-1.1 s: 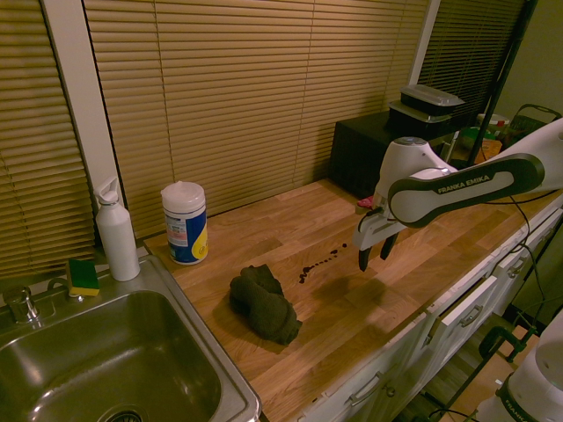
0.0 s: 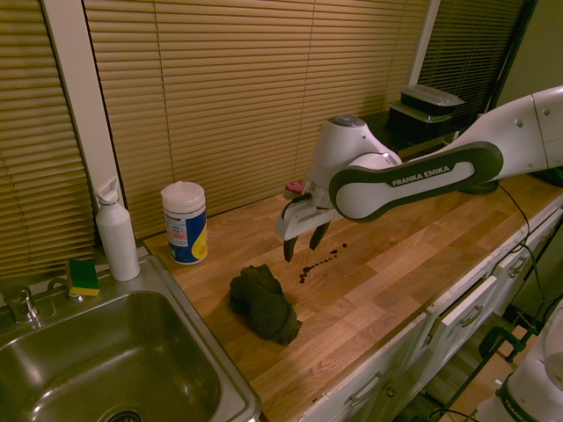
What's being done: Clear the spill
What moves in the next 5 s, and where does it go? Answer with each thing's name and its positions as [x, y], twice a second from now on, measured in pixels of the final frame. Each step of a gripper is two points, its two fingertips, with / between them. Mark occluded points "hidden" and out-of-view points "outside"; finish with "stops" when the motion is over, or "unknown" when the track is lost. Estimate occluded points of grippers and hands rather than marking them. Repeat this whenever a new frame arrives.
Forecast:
dark green cloth: [265, 304] [265, 304] [265, 304] [265, 304] [265, 304] [268, 303] [281, 293] [302, 279] [330, 261] [351, 252] [369, 250]
gripper: [319, 245]/[296, 256] [280, 255]/[255, 267] [264, 277]/[238, 294] [266, 286]/[241, 304] [266, 288]/[245, 302] [267, 286]/[257, 293] [278, 277]/[275, 279] [304, 264]/[301, 266] [331, 248]/[328, 250] [358, 242]/[355, 244] [376, 241]/[373, 242]

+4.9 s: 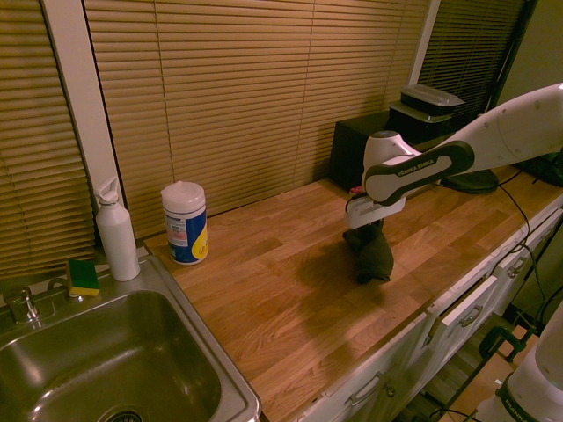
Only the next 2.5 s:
dark green cloth: [370, 248] [359, 262] [340, 281] [317, 301] [300, 312] [283, 318]
gripper: [376, 241]/[372, 242] [365, 245]/[362, 247] [339, 265]/[336, 268] [310, 287]/[307, 289] [290, 299]/[287, 303] [270, 305]/[267, 309]

